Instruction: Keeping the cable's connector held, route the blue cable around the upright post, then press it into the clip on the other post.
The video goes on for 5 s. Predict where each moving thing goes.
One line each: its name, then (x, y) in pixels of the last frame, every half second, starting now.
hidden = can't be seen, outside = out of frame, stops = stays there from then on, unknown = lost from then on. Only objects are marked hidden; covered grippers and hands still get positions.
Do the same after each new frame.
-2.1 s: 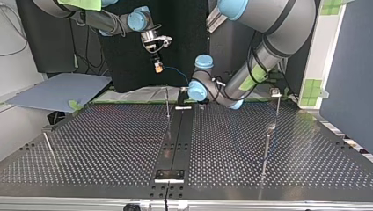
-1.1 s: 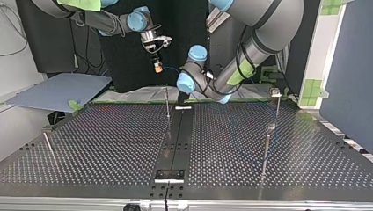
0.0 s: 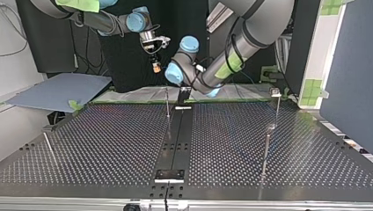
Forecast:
blue cable: (227, 113) (226, 113) (226, 112) (225, 112) (225, 112) (224, 111) (224, 111) (223, 109) (222, 108) stops
robot's left gripper: (180, 81) (173, 79) (171, 82) (173, 80) (171, 86) (171, 87) (173, 90) (177, 92) (179, 91) (174, 91) (177, 95)
robot's right gripper: (157, 68) (157, 68) (157, 68) (153, 69) (150, 73) (150, 78) (148, 82) (140, 86) (133, 86) (131, 88) (130, 89)

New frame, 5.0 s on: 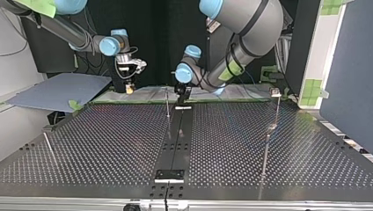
robot's right gripper: (130, 89) (130, 91) (134, 90) (135, 92) (135, 90) (133, 91) (132, 91) (132, 90) (132, 92) (131, 96) (129, 99)

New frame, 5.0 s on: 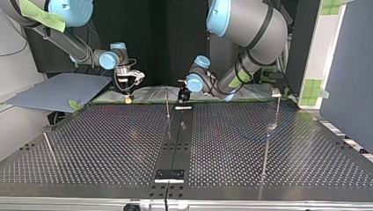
blue cable: (217, 104) (216, 103) (213, 101) (211, 99) (208, 95) (203, 91) (199, 88) (198, 88) (197, 87) stops
robot's left gripper: (180, 101) (180, 102) (187, 106) (183, 102) (183, 95) (178, 90) (173, 87) (172, 87) (172, 87) (164, 74) (164, 52)
robot's right gripper: (129, 99) (128, 101) (123, 105) stops

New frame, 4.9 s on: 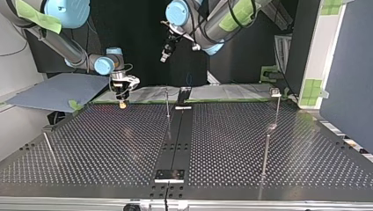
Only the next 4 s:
robot's left gripper: (163, 56) (178, 49) (192, 47) (195, 53) (195, 57) stops

